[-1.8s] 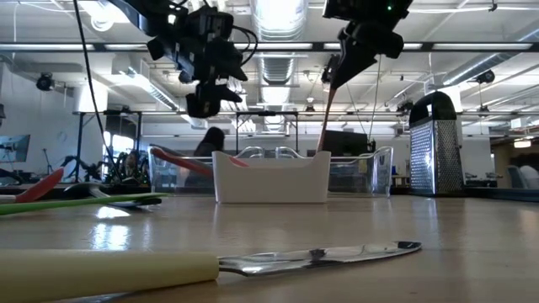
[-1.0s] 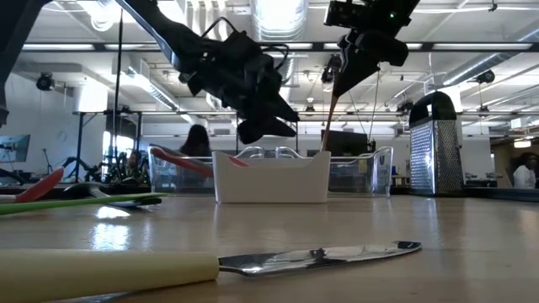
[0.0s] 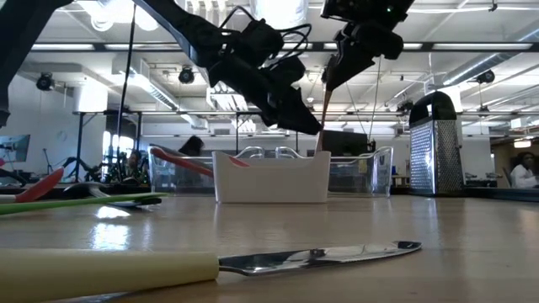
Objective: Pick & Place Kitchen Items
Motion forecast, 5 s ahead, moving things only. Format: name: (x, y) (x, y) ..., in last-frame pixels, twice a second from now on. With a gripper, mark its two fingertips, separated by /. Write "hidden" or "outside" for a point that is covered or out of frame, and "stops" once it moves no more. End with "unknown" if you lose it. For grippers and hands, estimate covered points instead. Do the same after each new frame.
wooden spatula: (325, 108) (312, 108) (312, 108) (292, 108) (295, 115) (305, 118) (322, 118) (324, 94) (324, 83) stops
robot's left gripper: (318, 131)/(321, 126) (324, 126)/(325, 124) (321, 129)/(321, 128) (298, 120)/(298, 120) (290, 115)/(290, 116) (316, 135)/(316, 136) (322, 139)/(322, 140) (326, 103)/(326, 103) (327, 96)/(327, 96) (321, 103)/(322, 103) (326, 99)/(326, 99)
robot's right gripper: (329, 89)/(329, 89) (320, 77)/(320, 77) (322, 77)/(322, 77) (357, 50)/(357, 51) (376, 59)/(375, 61) (392, 56)/(391, 57) (408, 58)/(407, 59) (393, 73)/(392, 74) (394, 59)/(392, 61) (377, 36)/(376, 39) (363, 46)/(361, 50)

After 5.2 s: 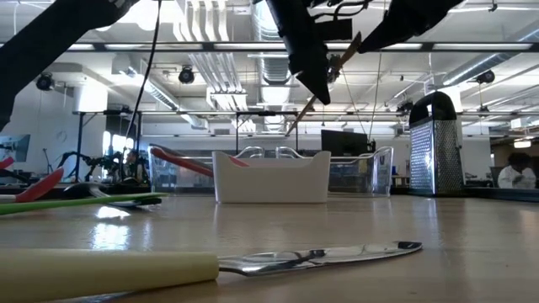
wooden spatula: (326, 82) (328, 79) (328, 79) (328, 80) (328, 82) (332, 93) (326, 115) (315, 132) (316, 146) (321, 159) (329, 171)
robot's left gripper: (327, 98)/(327, 99) (328, 97)/(328, 97) (327, 97)/(327, 98) (326, 98)/(326, 99) (327, 97)/(327, 98) (318, 97)/(318, 99) (296, 36)/(298, 35) (268, 28)/(270, 27) (261, 36)/(264, 34) (262, 35)/(264, 33) (264, 32)/(266, 30)
robot's right gripper: (359, 51)/(358, 53) (357, 54)/(356, 57) (339, 64)/(339, 64) (336, 60)/(336, 60) (338, 68)/(338, 68) (335, 85)/(335, 85) (322, 105)/(322, 105) (308, 113)/(308, 113) (308, 134)/(308, 134) (335, 151)/(335, 151) (345, 175)/(345, 175)

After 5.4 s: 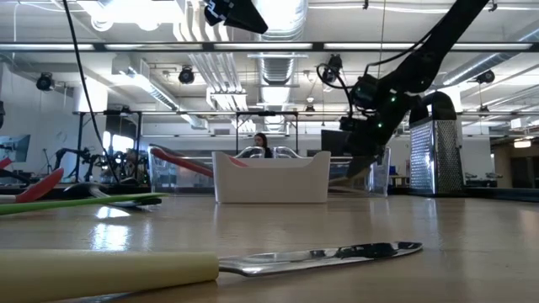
green plastic knife: (77, 202) (77, 202) (77, 202) (77, 202) (77, 202) (77, 202) (77, 202) (77, 202) (77, 202) (97, 133) (197, 78)
robot's left gripper: (264, 32)/(266, 30) (264, 31)/(266, 29) (255, 24)/(257, 21) (235, 12)/(235, 7) (174, 67)/(174, 62) (117, 135)/(118, 132) (103, 172)/(108, 164) (89, 215)/(93, 215) (98, 213)/(99, 213) (129, 147)/(129, 145) (226, 66)/(226, 64)
robot's right gripper: (348, 178)/(348, 178) (341, 160)/(343, 161) (369, 74)/(368, 79) (416, 11)/(415, 14) (417, 26)/(416, 27) (411, 29)/(410, 30) (408, 32)/(407, 33) (404, 29)/(404, 30) stops

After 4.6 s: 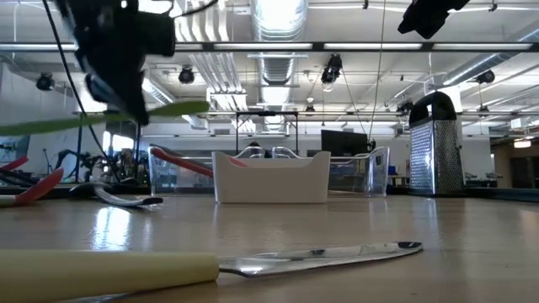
green plastic knife: (101, 119) (221, 67) (253, 92) (261, 126) (263, 145) (264, 159) (264, 166) (264, 171) stops
robot's left gripper: (147, 119)/(147, 117) (241, 65)/(241, 63) (265, 95)/(265, 96) (268, 132)/(266, 133) (275, 144)/(273, 145) (274, 163)/(272, 164) (273, 175)/(271, 176) (276, 172)/(267, 178) (274, 163)/(263, 170) (276, 148)/(264, 156) (273, 124)/(262, 131)

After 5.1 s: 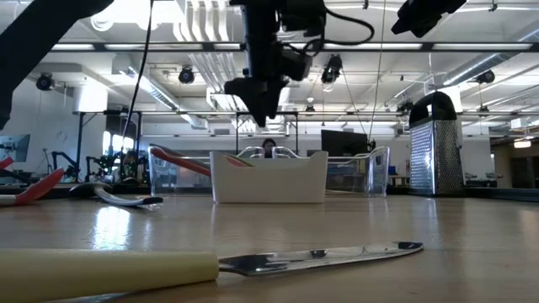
red serving spoon with metal shaft: (27, 191) (27, 191) (27, 191) (27, 191) (27, 191) (27, 191) (33, 189) (39, 187) (48, 180) (69, 147) (114, 112)
metal and black scoop: (115, 195) (115, 195) (115, 195) (115, 195) (115, 195) (115, 195) (117, 196) (119, 196) (121, 196) stops
robot's left gripper: (271, 117)/(262, 124) (223, 59)/(220, 61) (163, 25)/(168, 18) (89, 92)/(101, 96) (38, 146)/(60, 154) (16, 163)/(41, 173) (29, 177)/(44, 185) (63, 200)/(69, 204) (103, 182)/(104, 183) (131, 152)/(132, 152) (203, 109)/(204, 109)
robot's right gripper: (395, 31)/(394, 31) (395, 32)/(395, 32) (394, 31)/(394, 31) (391, 29)/(390, 29) (385, 40)/(385, 41) (380, 53)/(380, 54) stops

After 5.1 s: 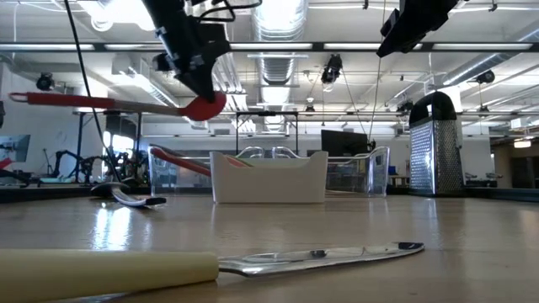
red serving spoon with metal shaft: (123, 104) (160, 88) (175, 102) (184, 117) (185, 132) (183, 142) (173, 149) stops
robot's left gripper: (211, 103)/(212, 103) (221, 98)/(222, 98) (231, 124)/(231, 124) (234, 145)/(234, 145) (235, 164)/(235, 164) (236, 170)/(236, 171) (233, 159)/(235, 165) (232, 124)/(236, 130) (193, 79)/(197, 82) (184, 36)/(191, 32) (201, 46)/(205, 39)
robot's right gripper: (380, 54)/(379, 55) (380, 54)/(379, 55) (382, 60)/(382, 60) (385, 69)/(384, 69) (383, 68)/(383, 68) (383, 68)/(383, 68) (383, 68)/(383, 68) (383, 68)/(383, 68) (383, 68)/(383, 68) (380, 63)/(380, 64) (404, 42)/(403, 43)

